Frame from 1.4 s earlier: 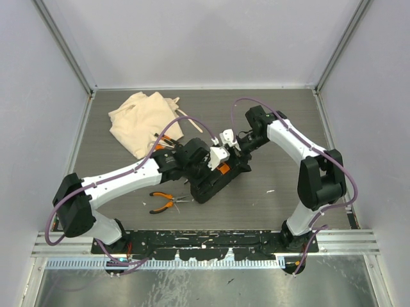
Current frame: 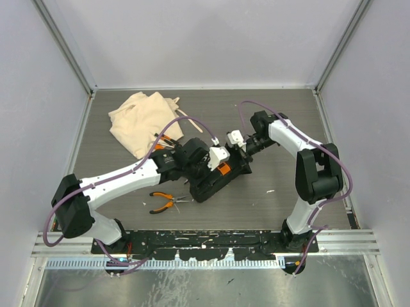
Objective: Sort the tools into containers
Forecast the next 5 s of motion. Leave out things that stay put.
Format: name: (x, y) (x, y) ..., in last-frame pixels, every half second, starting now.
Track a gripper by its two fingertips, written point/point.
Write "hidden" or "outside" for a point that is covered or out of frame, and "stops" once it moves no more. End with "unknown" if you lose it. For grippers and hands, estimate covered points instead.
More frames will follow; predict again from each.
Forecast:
black tool case with orange latch: (220, 176) (220, 176) (220, 176) (221, 176) (223, 175) (226, 174) (230, 176) (235, 178) stops
robot's left gripper: (202, 175)/(211, 189) (202, 176)/(211, 190) (202, 177)/(211, 190) (202, 178)/(212, 190) (204, 176)/(214, 189) (209, 176)/(219, 188) (217, 179)/(227, 193) stops
robot's right gripper: (230, 175)/(222, 155) (232, 173)/(225, 151) (239, 164)/(235, 142) (255, 128)/(256, 102) (298, 61)/(327, 57) (274, 117)/(290, 129) (255, 144)/(269, 159) (266, 145)/(282, 162) (262, 142)/(278, 159) (252, 150)/(266, 168) (244, 154)/(258, 172)

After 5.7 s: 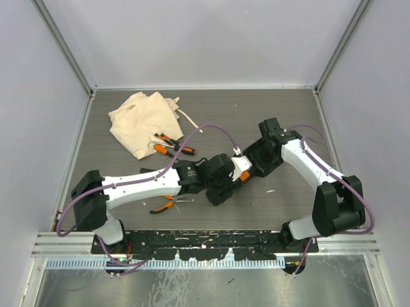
robot's left gripper: (220, 179)/(230, 193) (219, 162)/(235, 175) (230, 159)/(244, 169) (236, 167)/(243, 174) (235, 165)/(242, 172) (237, 166)/(241, 170) (239, 168)/(242, 170) (251, 175)/(252, 176) (244, 168)/(251, 175) (228, 161)/(241, 175) (228, 162)/(242, 179)
robot's right gripper: (243, 160)/(254, 175) (243, 161)/(253, 175) (243, 161)/(253, 174) (242, 160)/(253, 174) (242, 160)/(252, 173) (241, 160)/(252, 173) (241, 161)/(252, 174) (240, 159)/(250, 173) (239, 158)/(249, 172) stops

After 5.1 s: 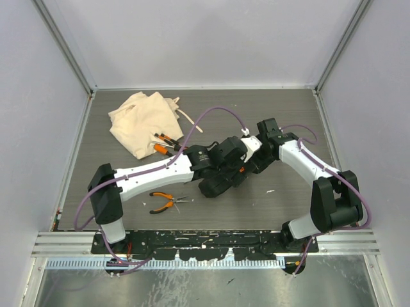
black tool case with orange latch: (232, 171) (231, 171) (233, 170) (234, 170) (234, 170) (233, 168) (231, 165) (234, 163) (238, 162) (242, 161) (250, 163)
robot's left gripper: (228, 162)/(242, 177) (214, 166)/(229, 183) (210, 168)/(226, 186) (210, 174)/(222, 188) (211, 175)/(222, 187) (211, 174)/(223, 187) (212, 171)/(225, 181) (223, 171)/(237, 174) (225, 171)/(238, 172) (226, 172)/(239, 172) (232, 175)/(242, 173)
robot's right gripper: (237, 157)/(247, 170) (237, 156)/(247, 169) (237, 155)/(247, 169) (237, 155)/(246, 169) (237, 155)/(247, 168) (239, 152)/(254, 169) (249, 143)/(266, 158) (238, 152)/(249, 167) (235, 143)/(245, 158) (235, 142)/(246, 158) (239, 138)/(251, 154)

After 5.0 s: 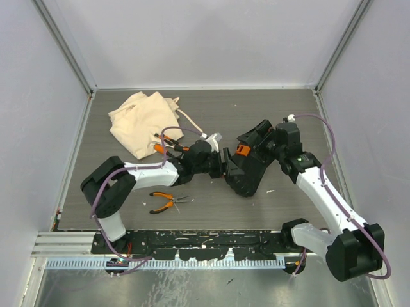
black tool case with orange latch: (250, 163) (249, 163) (248, 163) (247, 162) (246, 162) (231, 161) (216, 160) (223, 161) (229, 163) (233, 165) (233, 165)
robot's left gripper: (231, 175)/(242, 173) (233, 176)/(243, 173) (232, 177)/(242, 174) (233, 178)/(243, 175) (233, 178)/(243, 175) (223, 172)/(236, 174) (195, 164)/(207, 176) (200, 163)/(210, 176) (207, 167)/(219, 179) (213, 171)/(226, 181) (214, 171)/(227, 181)
robot's right gripper: (239, 138)/(251, 153) (236, 140)/(249, 155) (232, 137)/(244, 152) (228, 135)/(240, 149) (232, 135)/(245, 148) (241, 137)/(257, 151) (257, 132)/(272, 149) (241, 144)/(255, 161) (240, 152)/(251, 168) (238, 157)/(243, 170) (238, 157)/(241, 164)

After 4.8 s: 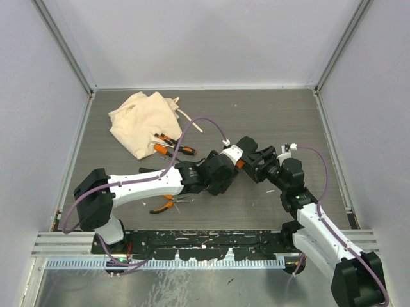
black tool case with orange latch: (233, 165) (234, 165) (237, 167) (241, 164) (242, 159) (240, 156) (233, 161) stops
robot's left gripper: (214, 171)/(227, 181) (215, 171)/(228, 181) (219, 173)/(232, 183) (223, 172)/(237, 177) (224, 169)/(235, 166) (225, 170)/(236, 166) (211, 180)/(228, 175) (198, 173)/(216, 171) (207, 166)/(219, 163) (214, 156)/(227, 153) (215, 158)/(227, 154)
robot's right gripper: (238, 155)/(242, 165) (239, 158)/(240, 162) (237, 152)/(239, 156) (235, 138)/(240, 146) (243, 146)/(253, 155) (248, 155)/(263, 165) (248, 155)/(265, 165) (242, 154)/(262, 163) (237, 154)/(256, 163) (237, 155)/(256, 163) (233, 157)/(251, 166)

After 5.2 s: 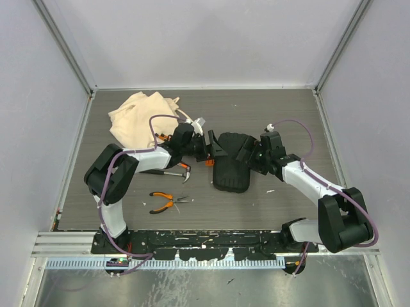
robot's left gripper: (216, 157)/(227, 154) (220, 153)/(231, 149) (221, 152)/(233, 149) (192, 147)/(203, 144) (195, 161)/(204, 158) (198, 161)/(206, 158) (198, 162)/(206, 159) (199, 161)/(206, 159) (201, 162)/(209, 159) (203, 165)/(211, 164) (206, 178)/(216, 178)
robot's right gripper: (233, 158)/(250, 167) (235, 156)/(251, 166) (243, 156)/(259, 167) (237, 147)/(257, 155) (226, 151)/(247, 156) (225, 150)/(247, 153) (218, 155)/(240, 155) (220, 155)/(236, 155) (218, 157)/(231, 157) (230, 150)/(249, 155) (257, 155)/(275, 166)

